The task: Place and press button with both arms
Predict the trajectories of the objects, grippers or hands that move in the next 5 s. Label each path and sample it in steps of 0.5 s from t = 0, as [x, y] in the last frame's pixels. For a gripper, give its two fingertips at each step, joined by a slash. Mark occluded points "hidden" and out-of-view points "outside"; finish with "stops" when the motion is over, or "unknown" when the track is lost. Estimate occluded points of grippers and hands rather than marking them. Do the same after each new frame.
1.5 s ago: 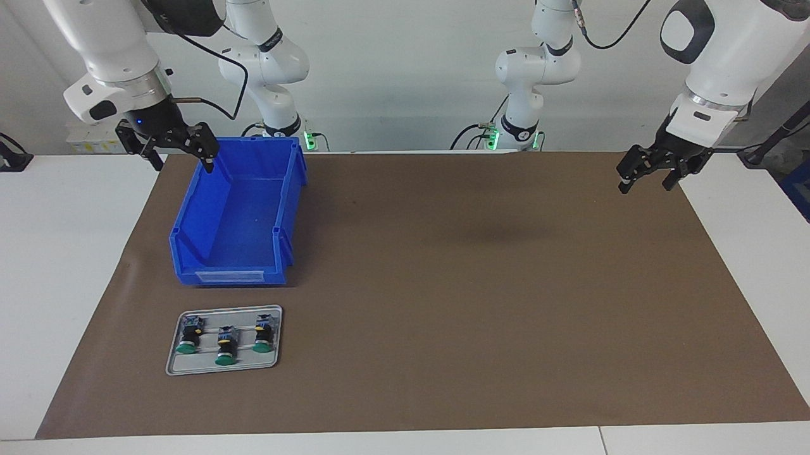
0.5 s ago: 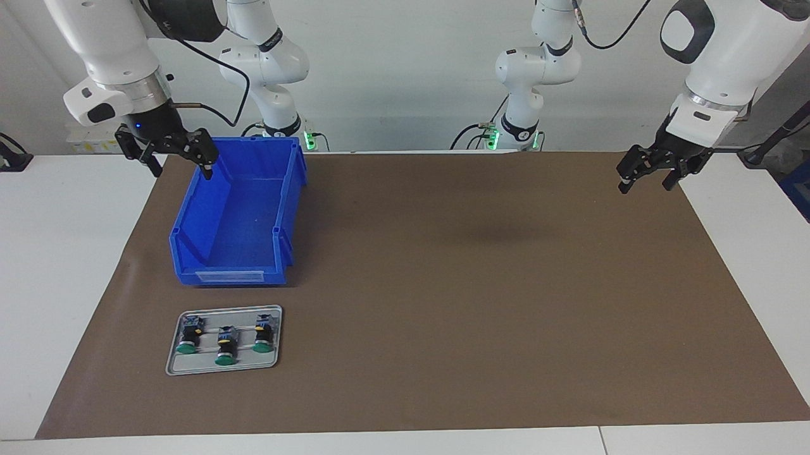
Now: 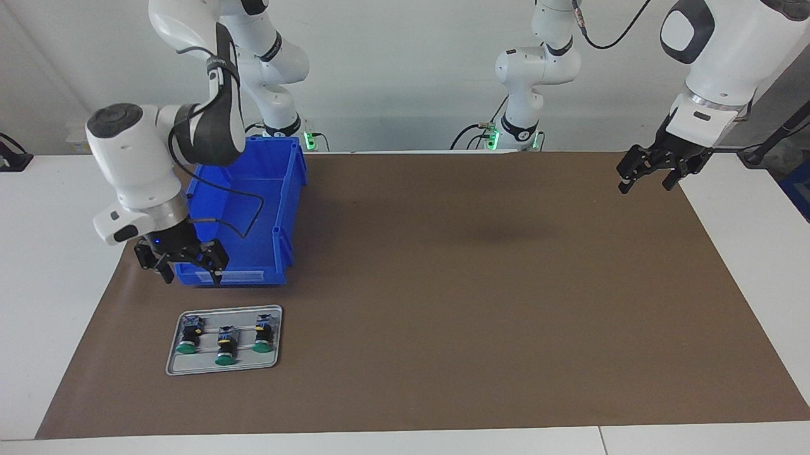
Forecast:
green-capped push button: [227, 345] [227, 345] [227, 345] [222, 340] [211, 326] [214, 306] [283, 257] [356, 242] [409, 251] [444, 255] [454, 258]
robot's right gripper: [178, 297]/[221, 298] [189, 329]/[230, 329] [202, 335]/[240, 335] [210, 343]/[241, 342] [219, 341]/[233, 341] [206, 295]/[217, 301] [286, 243]/[291, 254] [370, 232]/[371, 243] [424, 250]/[423, 261] [456, 253]/[457, 263] [456, 255]/[456, 264]

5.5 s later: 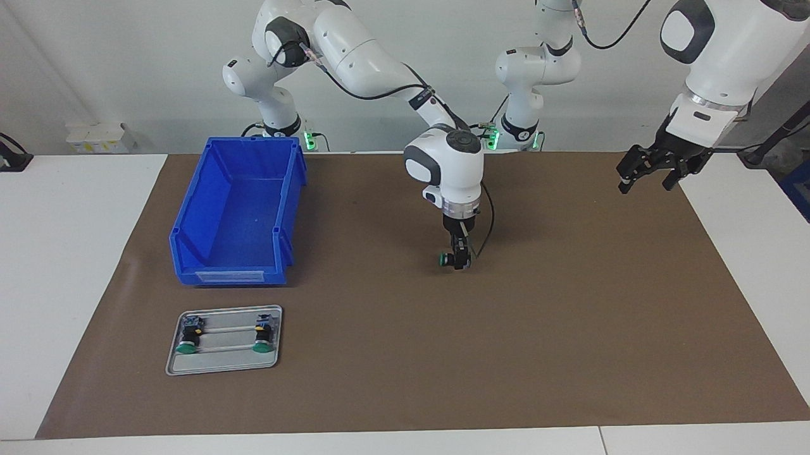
robot's left gripper: [623, 191]/[664, 187] [623, 191]/[664, 187] [577, 184]/[621, 186] [517, 181]/[562, 192] [473, 190]/[507, 214] [456, 225]/[475, 253] [450, 238]/[460, 267] [440, 243]/[448, 271] stops
robot's right gripper: [454, 246]/[458, 269] [430, 236]/[441, 260] [340, 233]/[363, 257] [254, 231]/[287, 249] [192, 197]/[232, 210] [159, 167]/[200, 178] [170, 168]/[210, 178] stops

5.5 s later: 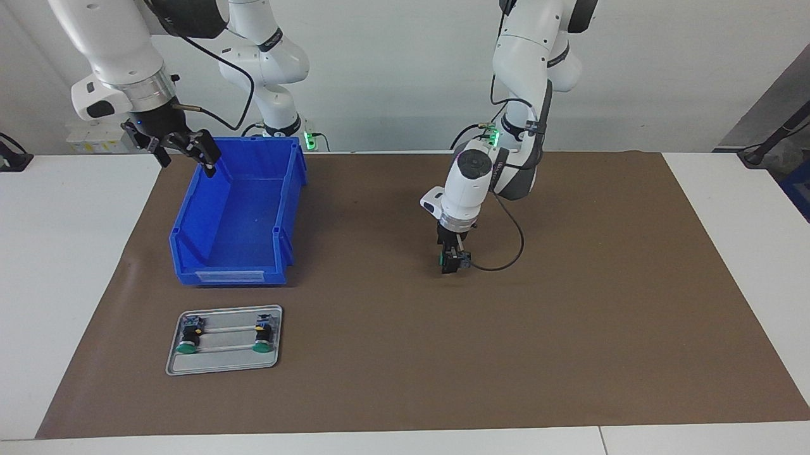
green-capped push button: [456, 260] [456, 260] [456, 260] [456, 260] [457, 262] [469, 266] [492, 269] [513, 262] [523, 250] [517, 241] [506, 238]
robot's left gripper: [440, 243]/[445, 270] [439, 249]/[443, 272] [440, 255]/[443, 272] [441, 260]/[444, 272] [444, 261]/[446, 273] [453, 266]/[456, 279] [473, 267]/[479, 281] [498, 255]/[504, 270] [507, 243]/[512, 258] [501, 231]/[506, 246] [492, 222]/[496, 237]

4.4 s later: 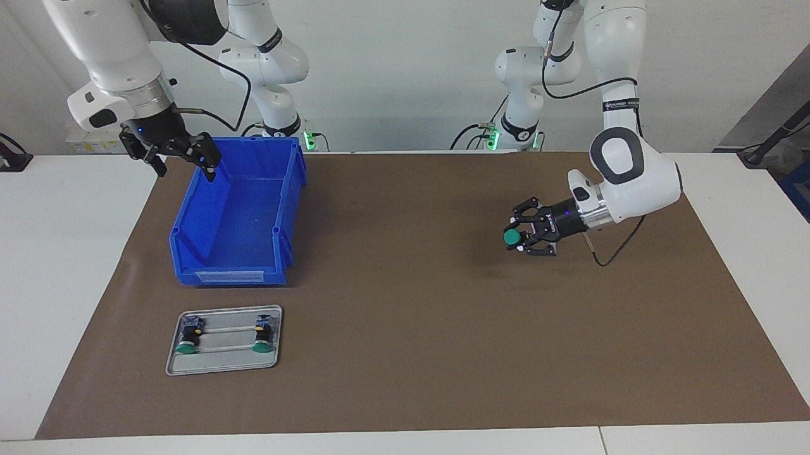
green-capped push button: [518, 241] [507, 239] [497, 236] [478, 234] [470, 234] [465, 236] [462, 234] stops
robot's left gripper: [503, 232]/[507, 248] [493, 222]/[498, 237] [483, 223]/[487, 237] [465, 226]/[469, 240] [458, 227]/[462, 240] [452, 226]/[456, 239] [451, 225]/[455, 238] [449, 224]/[452, 236] [450, 222]/[454, 238] [451, 217]/[458, 241] [451, 213]/[459, 242]

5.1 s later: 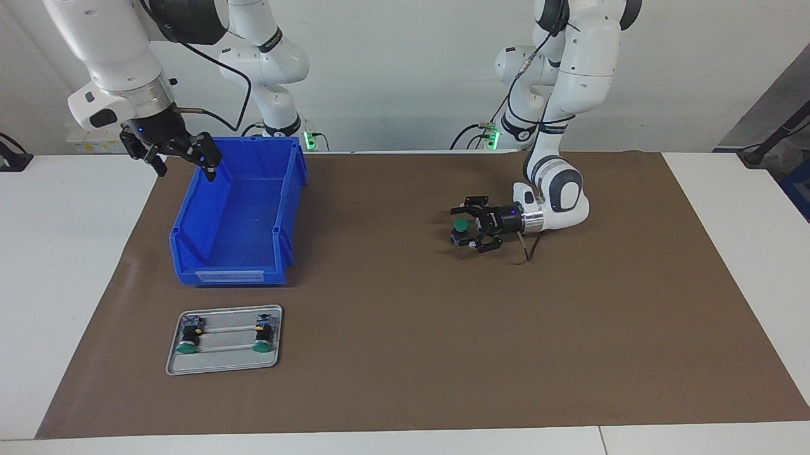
robot's left gripper: [451, 213]/[459, 242] [458, 208]/[465, 244] [468, 199]/[473, 241] [473, 191]/[482, 237] [495, 169]/[517, 207] [513, 171]/[549, 190] [524, 174]/[561, 185] [506, 186]/[526, 187] [484, 217]/[485, 217] [474, 231]/[475, 231] [469, 229]/[470, 229]

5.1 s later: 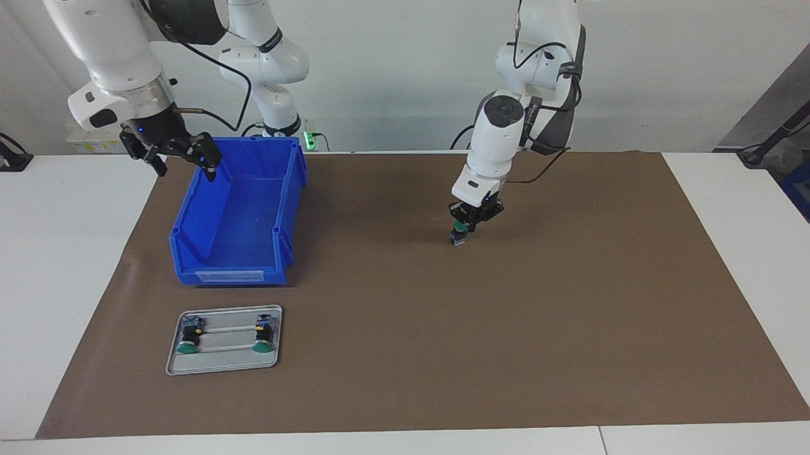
robot's left gripper: [469, 228]/[469, 228] [466, 224]/[466, 224] [464, 225]/[464, 225] [463, 227]/[464, 227] [464, 228]/[464, 228] [480, 224]/[480, 224] [587, 226]/[588, 226] [611, 197]/[639, 197] [612, 186]/[647, 186] stops
robot's right gripper: [165, 173]/[211, 178] [165, 173]/[211, 178] [165, 173]/[211, 178] [165, 173]/[211, 178] [165, 173]/[211, 178] [165, 173]/[211, 178] [165, 173]/[211, 178] [193, 181]/[237, 185] [335, 199]/[369, 213] [422, 212]/[448, 230] [445, 223]/[469, 240]

